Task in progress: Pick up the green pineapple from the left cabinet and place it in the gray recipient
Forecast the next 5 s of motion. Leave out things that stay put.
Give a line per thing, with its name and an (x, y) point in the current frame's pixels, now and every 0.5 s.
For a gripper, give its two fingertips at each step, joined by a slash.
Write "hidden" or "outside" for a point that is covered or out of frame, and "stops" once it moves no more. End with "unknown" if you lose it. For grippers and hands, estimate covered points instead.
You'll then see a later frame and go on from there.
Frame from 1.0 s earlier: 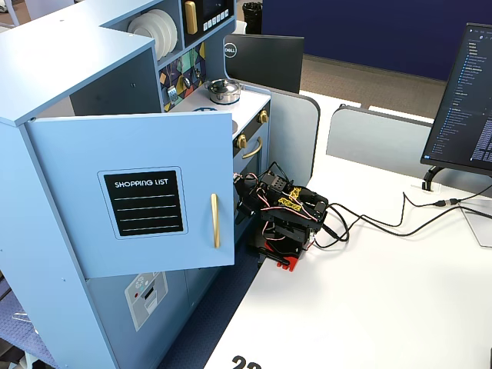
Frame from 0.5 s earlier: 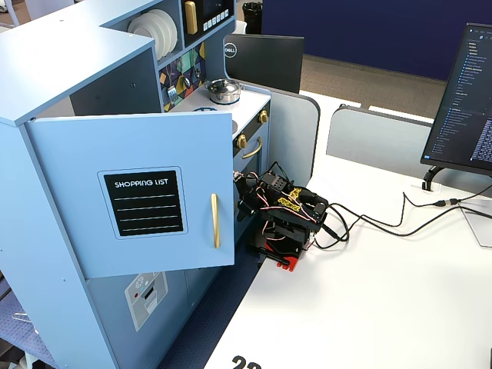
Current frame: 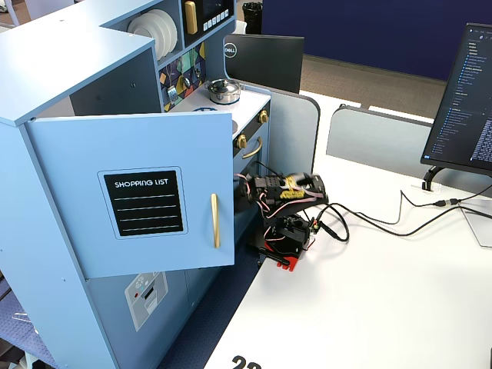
black robot gripper: (213, 222)/(210, 218) (195, 202)/(193, 193) (182, 202)/(181, 192) (169, 202)/(169, 190) (164, 206)/(164, 197) (164, 211)/(164, 204) (189, 206)/(188, 200) (206, 155)/(208, 149) (202, 140)/(204, 135) (192, 137)/(195, 132) (187, 136)/(197, 125)

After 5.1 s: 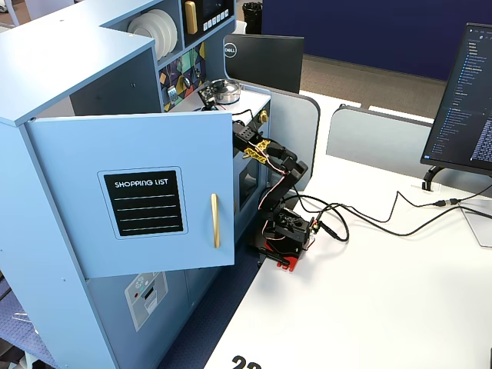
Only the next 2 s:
black robot gripper: (187, 135)/(199, 124) (206, 159)/(211, 150) (224, 224)/(220, 220) (230, 223)/(226, 220) (237, 223)/(233, 221)

